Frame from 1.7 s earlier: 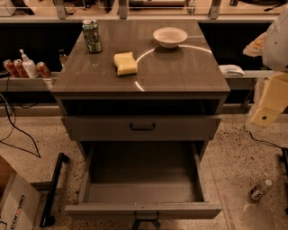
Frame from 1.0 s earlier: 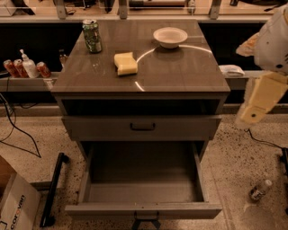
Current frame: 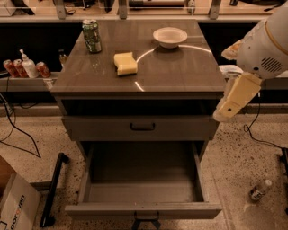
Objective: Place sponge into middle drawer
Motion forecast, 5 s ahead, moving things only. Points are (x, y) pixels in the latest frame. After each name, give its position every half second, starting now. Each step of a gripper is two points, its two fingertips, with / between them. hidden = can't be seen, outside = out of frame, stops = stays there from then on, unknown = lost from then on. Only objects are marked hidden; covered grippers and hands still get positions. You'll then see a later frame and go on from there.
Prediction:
robot gripper: (216, 118)/(222, 54) (199, 110)/(211, 52) (187, 103)/(203, 50) (178, 96)/(195, 48) (169, 89)/(188, 46) (155, 87)/(177, 46) (142, 84)/(166, 47) (133, 80)/(155, 47) (124, 78)/(146, 47) (121, 75)/(138, 52) (118, 71)/(130, 56)

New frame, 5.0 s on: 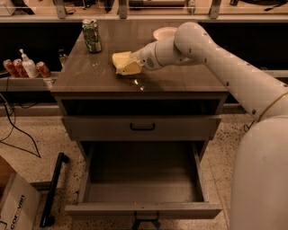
yellow sponge: (124, 63) (126, 60) (130, 59) (137, 63) (144, 76) (144, 98) (144, 120) (143, 137) (142, 146) (140, 153) (141, 160)
robot gripper: (118, 71)/(130, 56) (121, 69)/(131, 54) (128, 69)/(136, 53) (138, 75)/(144, 55) (148, 90)/(152, 67) (148, 111)/(152, 89) (148, 132)/(151, 111) (147, 149)/(150, 129) (144, 157)/(148, 138) (143, 163)/(147, 146) (144, 170)/(148, 153)

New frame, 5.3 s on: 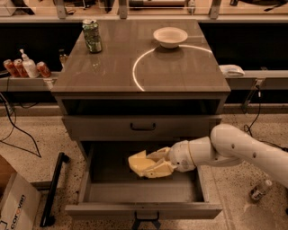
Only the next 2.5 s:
yellow sponge: (141, 164) (144, 167) (149, 169) (153, 171) (155, 176) (156, 180)
robot gripper: (144, 173)/(147, 157) (146, 176)/(149, 161) (152, 177)/(155, 164) (156, 178)/(159, 166) (157, 183)/(161, 172) (157, 187)/(162, 176)

